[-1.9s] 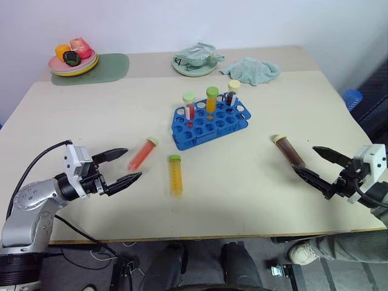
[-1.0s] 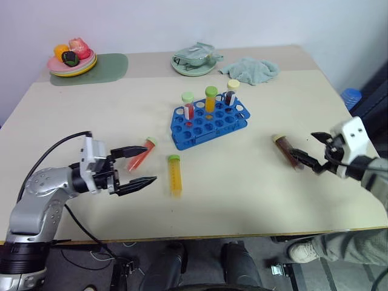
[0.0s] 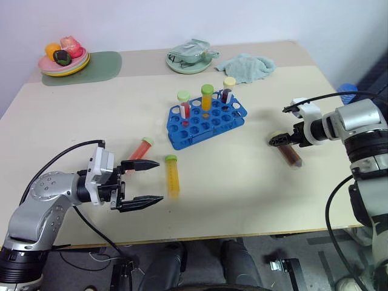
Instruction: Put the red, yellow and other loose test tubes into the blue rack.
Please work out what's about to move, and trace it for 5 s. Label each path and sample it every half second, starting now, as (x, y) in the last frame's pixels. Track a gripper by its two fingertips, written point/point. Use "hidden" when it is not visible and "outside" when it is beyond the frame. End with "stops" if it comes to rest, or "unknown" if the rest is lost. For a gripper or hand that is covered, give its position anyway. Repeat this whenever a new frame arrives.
brown test tube with cream cap: (286, 149) (288, 148) (278, 144) (252, 89) (244, 86) (233, 95) (235, 97) (232, 104) (231, 107) (235, 107) (239, 108)
left gripper: (160, 164)/(164, 198) (160, 166)/(163, 200) (159, 167)/(162, 201) (155, 164)/(161, 198) (147, 160)/(155, 193) (145, 160)/(153, 193) (144, 158)/(153, 191) (142, 151)/(155, 182) (146, 128)/(165, 149) (177, 126)/(182, 133) (191, 132)/(196, 138)
right gripper: (274, 137)/(269, 143) (278, 136)/(273, 142) (272, 132)/(265, 137) (255, 73)/(245, 77) (252, 72)/(240, 74) (241, 82)/(229, 84) (243, 85)/(231, 87) (239, 91)/(225, 96) (243, 93)/(224, 108) (256, 122)/(248, 149) (248, 138)/(246, 170)

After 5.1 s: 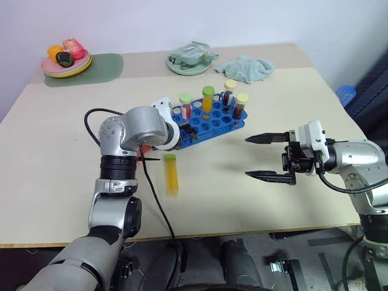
yellow test tube with green cap: (172, 175) (172, 175) (172, 175) (170, 175) (169, 176) (168, 175) (168, 175) (169, 169) (176, 144) (182, 119) (202, 103)
left gripper: (193, 133)/(198, 139) (162, 133)/(165, 136) (157, 160)/(160, 164) (171, 164)/(175, 169) (170, 164)/(177, 171) (171, 164)/(178, 171) (171, 162)/(178, 168) (173, 156)/(180, 161) (180, 128)/(188, 133) (187, 100)/(195, 106) (201, 89)/(212, 95)
right gripper: (245, 140)/(244, 173) (242, 139)/(240, 171) (240, 140)/(240, 171) (239, 141)/(239, 172) (238, 142)/(238, 173) (239, 142)/(238, 173) (240, 142)/(239, 173) (242, 140)/(240, 171) (246, 135)/(241, 164) (250, 129)/(243, 158) (270, 104)/(249, 126)

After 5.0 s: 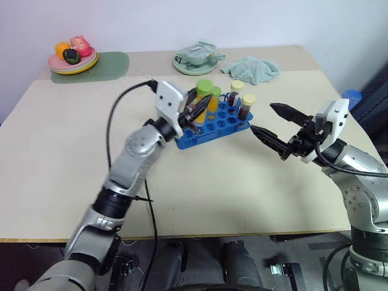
yellow test tube with green cap: (202, 103) (219, 104) (224, 106) (226, 107) (226, 113) (221, 116) (222, 116) (218, 115) (217, 115) (222, 116) (223, 116)
red test tube with pale green cap: hidden (143, 153) (143, 153) (144, 152) (144, 152) hidden (141, 153) (139, 154) (140, 157) (179, 99) (204, 108)
left gripper: (201, 89)/(212, 95) (218, 92)/(229, 97) (223, 95)/(234, 99) (224, 96)/(235, 99) (224, 105)/(235, 109) (196, 85)/(218, 95) (143, 131)/(147, 136) (144, 142)/(148, 149) (144, 145)/(150, 150) (182, 76)/(191, 81) (204, 91)/(215, 96)
right gripper: (270, 104)/(249, 126) (288, 115)/(267, 135) (295, 126)/(274, 149) (295, 123)/(273, 145) (295, 122)/(273, 144) (283, 127)/(265, 151) (259, 124)/(247, 150) (258, 124)/(245, 150) (261, 123)/(246, 149) (267, 119)/(251, 144) (280, 120)/(261, 143)

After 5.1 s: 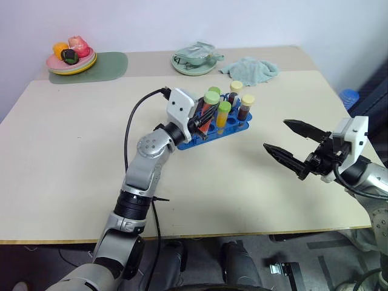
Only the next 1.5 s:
red test tube with pale green cap: (207, 113) (205, 119) (202, 123) (199, 124)
left gripper: (207, 99)/(219, 104) (203, 108)/(218, 115) (198, 114)/(217, 122) (190, 114)/(218, 130)

